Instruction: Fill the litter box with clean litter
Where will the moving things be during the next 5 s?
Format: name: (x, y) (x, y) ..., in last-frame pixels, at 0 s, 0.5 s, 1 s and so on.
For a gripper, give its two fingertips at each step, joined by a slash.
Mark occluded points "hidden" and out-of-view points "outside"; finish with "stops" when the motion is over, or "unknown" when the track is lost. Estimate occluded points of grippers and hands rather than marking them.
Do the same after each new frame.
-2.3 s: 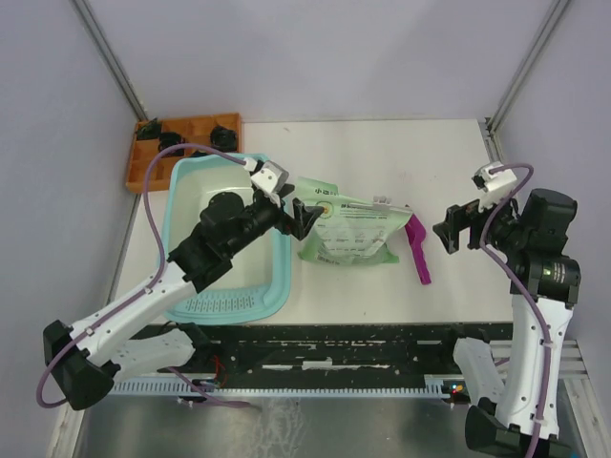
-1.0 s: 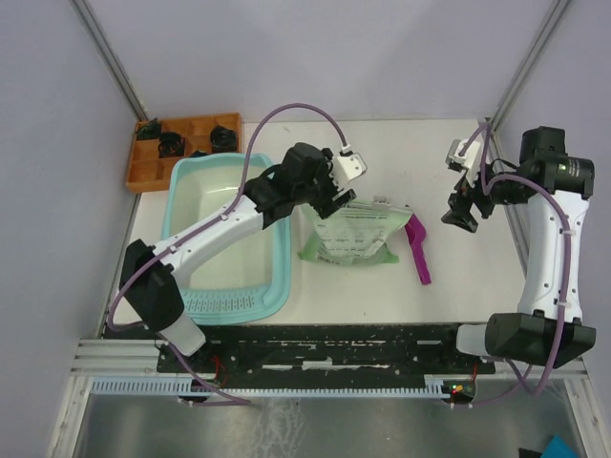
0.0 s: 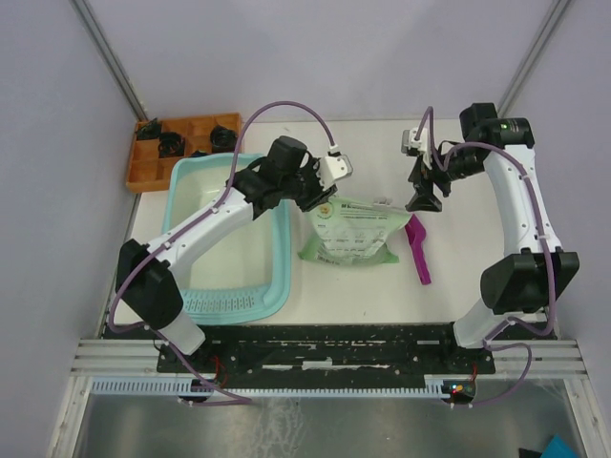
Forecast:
green litter bag: (352, 231) (352, 234) (353, 240) stops
long bag clip: (383, 204) (383, 208) (384, 219) (383, 220) (382, 220) (379, 219) (377, 218) (384, 210) (423, 182) (460, 188) (456, 199)
robot's left gripper: (323, 191)/(328, 201) (329, 206)/(329, 206) (329, 217)/(329, 217) stops
robot's right gripper: (406, 208)/(408, 181) (400, 220)/(401, 192) (393, 220)/(394, 192) (391, 226)/(392, 198) (386, 232)/(387, 207) (380, 227)/(381, 211) (381, 217)/(381, 217) (387, 212)/(387, 212) (426, 175)/(426, 175) (463, 178)/(463, 178) (461, 190)/(461, 190)

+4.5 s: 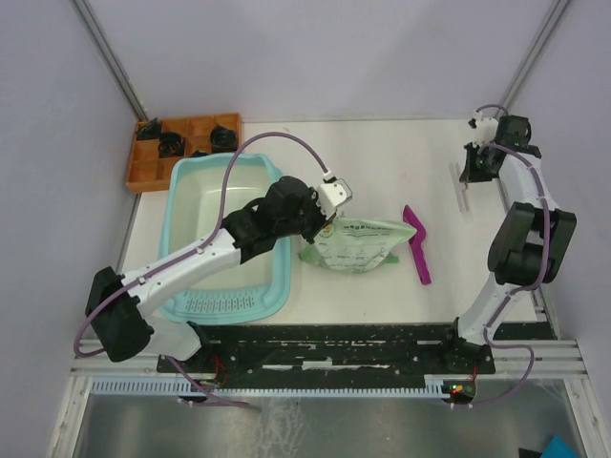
long bag clip: (460, 187) (456, 198) (455, 208) (452, 209) stops
robot's left gripper: (332, 221)/(332, 221) (332, 219)/(332, 219) (332, 218)/(332, 218) (332, 219)/(332, 219) (336, 217)/(336, 217) (336, 217)/(338, 220) (338, 216)/(344, 226) (332, 208)/(340, 218) (316, 212)/(325, 223) (311, 200)/(322, 212) (281, 186)/(299, 197)
robot's right gripper: (463, 178)/(463, 178) (461, 189)/(461, 189) (458, 201)/(459, 201) (452, 206)/(468, 203) (440, 210)/(452, 202) (422, 239)/(426, 229) (402, 239)/(405, 229) (399, 232)/(400, 231) (400, 230)/(400, 230) (407, 237)/(407, 237) (406, 232)/(406, 232)

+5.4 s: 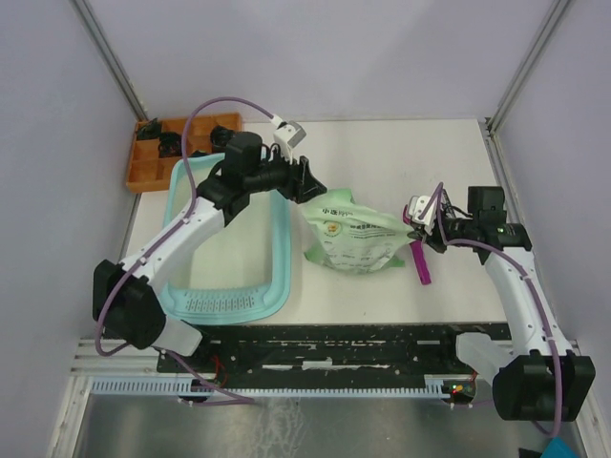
robot's left gripper: (313, 179)/(325, 189) (312, 188)/(321, 195) (308, 199)/(317, 204) (302, 199)/(309, 203) (323, 201)/(327, 203) (337, 203)/(337, 203) (335, 199)/(335, 199) stops
robot's right gripper: (408, 234)/(408, 234) (409, 237)/(409, 237) (410, 237)/(410, 237) (410, 237)/(410, 237) (410, 237)/(410, 237) (412, 239)/(417, 227) (412, 221)/(414, 216) (406, 208)/(412, 195) (408, 242)/(406, 226) (407, 236)/(406, 220) (407, 229)/(407, 214)

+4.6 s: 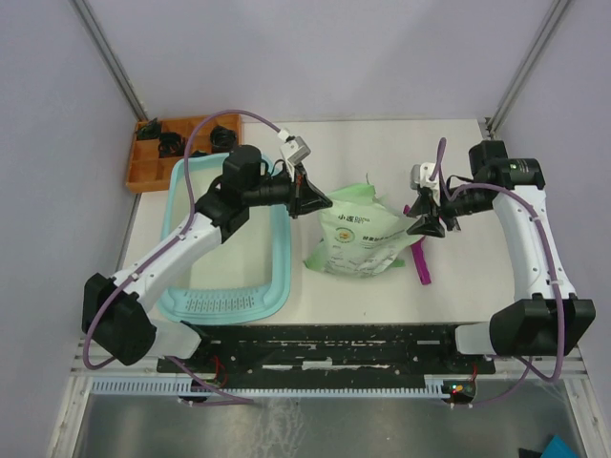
robot's left gripper: (331, 201)/(331, 201) (331, 201)/(331, 201) (329, 203)/(329, 203) (329, 203)/(329, 203) (333, 195)/(333, 195) (347, 182)/(347, 182) (346, 181)/(346, 181) (330, 191)/(330, 191) (334, 180)/(334, 180) (328, 185)/(328, 185) (325, 192)/(325, 192)
robot's right gripper: (407, 231)/(407, 215) (407, 229)/(407, 213) (407, 229)/(406, 218) (403, 236)/(403, 235) (405, 235)/(405, 235) (398, 257)/(398, 257) (402, 260)/(402, 251) (401, 203)/(407, 195) (409, 205)/(415, 198) (409, 226)/(415, 219) (394, 238)/(402, 229)

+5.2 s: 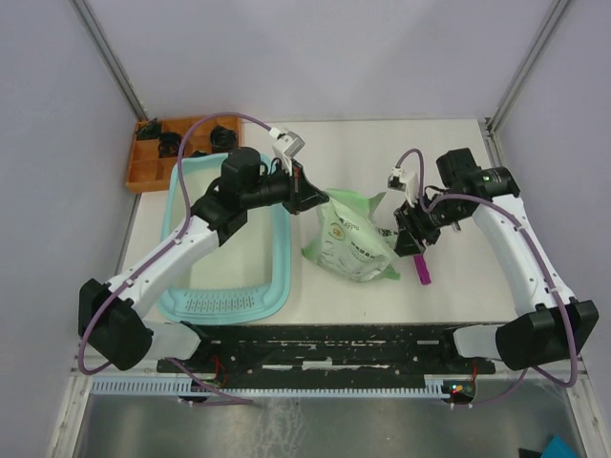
green litter bag: (353, 236) (356, 229) (360, 217) (366, 195) (362, 193) (359, 196) stops
robot's left gripper: (326, 195)/(326, 195) (328, 190)/(328, 190) (335, 176)/(335, 176) (349, 145)/(349, 145) (344, 146)/(344, 146) (339, 155)/(339, 155) (338, 156)/(338, 156) (337, 157)/(337, 157) stops
robot's right gripper: (393, 255)/(400, 244) (391, 244)/(391, 244) (406, 213)/(406, 213) (401, 181)/(401, 181) (388, 198)/(388, 198) (390, 203)/(401, 194) (392, 193)/(405, 181) (384, 199)/(384, 199) (401, 180)/(401, 180) (396, 167)/(422, 152) (454, 195)/(481, 187)

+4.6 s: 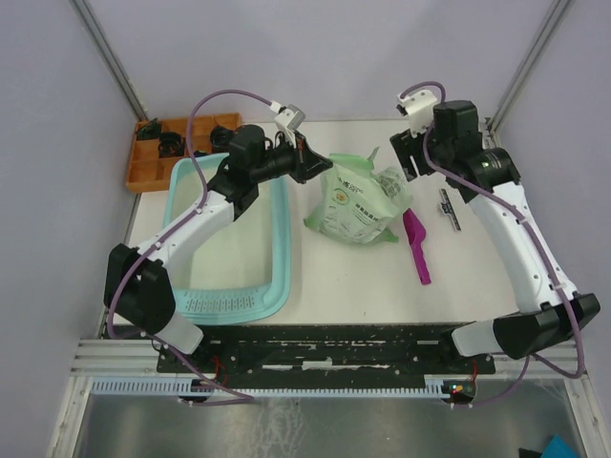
magenta scoop: (417, 243) (417, 243) (417, 243) (417, 243) (417, 243) (417, 243) (417, 243) (420, 235) (434, 167) (420, 149) (394, 164)
robot's left gripper: (332, 163)/(332, 163) (334, 161)/(334, 161) (334, 161)/(334, 161) (337, 151)/(342, 154) (338, 148)/(343, 152) (290, 63)/(307, 73) (270, 60)/(289, 70) (275, 58)/(298, 69) (312, 51)/(333, 63) (334, 72)/(348, 86) (345, 95)/(349, 108)
robot's right gripper: (406, 162)/(433, 147) (445, 236)/(469, 228) (428, 250)/(446, 244) (426, 248)/(443, 242) (425, 250)/(443, 245) (421, 259)/(437, 253) (416, 266)/(431, 262) (420, 264)/(424, 263) (444, 204)/(449, 202) (426, 183)/(429, 178) (400, 198)/(401, 192)

